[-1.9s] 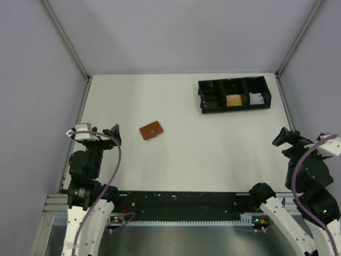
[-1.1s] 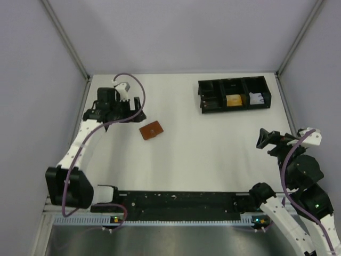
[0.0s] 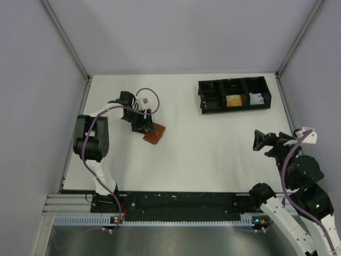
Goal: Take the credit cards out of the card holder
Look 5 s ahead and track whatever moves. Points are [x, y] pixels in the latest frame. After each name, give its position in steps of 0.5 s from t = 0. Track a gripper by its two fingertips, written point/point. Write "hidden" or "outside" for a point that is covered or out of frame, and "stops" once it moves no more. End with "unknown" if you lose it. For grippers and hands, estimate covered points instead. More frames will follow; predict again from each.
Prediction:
brown leather card holder: [155, 133] [156, 134] [160, 134] [173, 145] [185, 155] [188, 160] [188, 160] [187, 158] [186, 156] stops
robot's left gripper: [147, 133]/[156, 131] [146, 137]/[155, 134] [153, 135]/[156, 133] [166, 139]/[166, 139] [179, 157]/[179, 157] [181, 162]/[181, 162] [180, 161]/[180, 161] [180, 161]/[180, 161] [177, 158]/[178, 157] [176, 154]/[177, 154] [176, 155]/[177, 155]
robot's right gripper: [256, 130]/[278, 132] [256, 130]/[278, 132] [250, 131]/[272, 131] [215, 140]/[232, 138] [196, 154]/[212, 151] [188, 155]/[196, 152] [188, 158]/[193, 156] [193, 154]/[193, 154] [208, 156]/[208, 156] [196, 150]/[208, 150] [185, 149]/[199, 147]

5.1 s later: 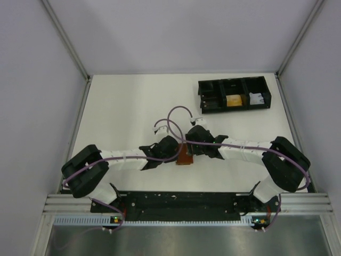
brown leather card holder: [184, 154] [184, 154] [184, 154] [184, 154] [184, 154] [184, 154] [185, 151] [185, 149] hidden [191, 142] [197, 141]
robot's left gripper: [176, 155]/[177, 155] [175, 155]/[177, 155] [174, 154]/[192, 157] [178, 152]/[195, 159] [173, 157]/[190, 164] [175, 156]/[192, 164] [177, 154]/[192, 161] [178, 155]/[184, 157] [172, 143]/[179, 145] [170, 131]/[180, 133] [183, 128]/[192, 133]
robot's right gripper: [189, 150]/[200, 148] [200, 150]/[200, 150] [197, 150]/[197, 150] [198, 150]/[198, 150] [198, 150]/[198, 150] [199, 150]/[199, 150] [199, 151]/[199, 151] [199, 150]/[199, 150] [199, 151]/[199, 151] [198, 153]/[198, 153] [198, 154]/[198, 154]

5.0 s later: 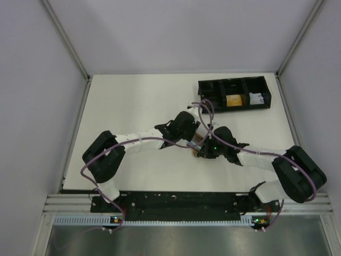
brown leather card holder: [198, 141] [202, 145] [204, 148] hidden hidden hidden hidden [199, 147] [190, 153] [186, 154] [186, 155]
robot's left gripper: [184, 128]/[193, 133] [179, 146]/[179, 146] [178, 146]/[192, 156] [198, 141]/[207, 157] [202, 140]/[209, 157] [195, 141]/[202, 156] [198, 147]/[200, 152] [197, 149]/[197, 149] [183, 154]/[183, 154] [175, 158]/[175, 158] [175, 159]/[175, 159]
robot's right gripper: [198, 154]/[198, 154] [213, 152]/[213, 152] [214, 148]/[220, 149] [217, 136]/[231, 141] [226, 139]/[242, 147] [236, 140]/[252, 150] [240, 138]/[256, 149] [224, 137]/[239, 142] [206, 143]/[213, 144] [194, 149]/[204, 150] [196, 148]/[201, 149]

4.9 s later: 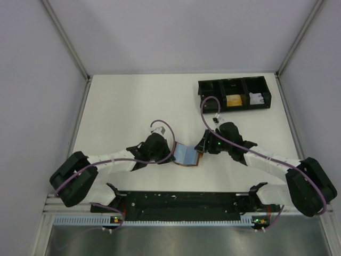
robot's left gripper: [175, 159]/[175, 159] [173, 162]/[173, 162] [173, 161]/[176, 161] [169, 160]/[183, 160] [175, 163]/[175, 163] stops
robot's right gripper: [195, 148]/[201, 149] [198, 150]/[201, 151] [200, 152]/[202, 152] [200, 155]/[200, 155] [198, 156]/[200, 156] [198, 148]/[205, 147] [196, 153]/[200, 153] [192, 157]/[196, 158] [192, 158]/[197, 159] [192, 159]/[196, 160] [190, 159]/[194, 160]

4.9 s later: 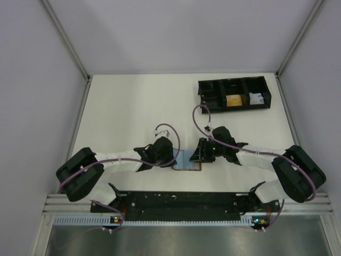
robot's left gripper: [176, 163]/[176, 163] [177, 163]/[177, 163] [177, 163]/[177, 163] [177, 163]/[177, 163] [177, 163]/[177, 163] [177, 163]/[177, 163] [178, 163]/[178, 163] [178, 163]/[178, 163] [178, 163]/[178, 163] [173, 163]/[175, 162] [161, 160]/[166, 159]
robot's right gripper: [190, 160]/[194, 161] [181, 156]/[186, 157] [188, 153]/[194, 153] [191, 156]/[197, 156] [190, 158]/[196, 158] [186, 157]/[192, 158] [179, 156]/[184, 157] [178, 154]/[183, 154] [187, 146]/[190, 146] [186, 156]/[187, 156] [185, 157]/[186, 157]

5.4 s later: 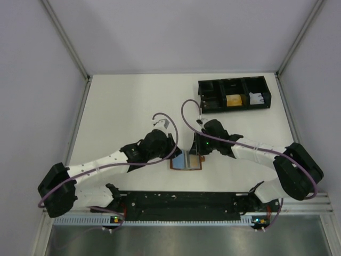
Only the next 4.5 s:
robot's left gripper: [179, 152]/[181, 152] [176, 164]/[176, 164] stops
robot's right gripper: [190, 153]/[192, 153] [193, 153]/[196, 153] [195, 154]/[198, 154] [194, 155]/[197, 155] [194, 156]/[197, 156] [193, 156]/[196, 156] [195, 156]/[198, 156] [194, 157]/[197, 156] [192, 157]/[195, 156] [181, 153]/[183, 153]

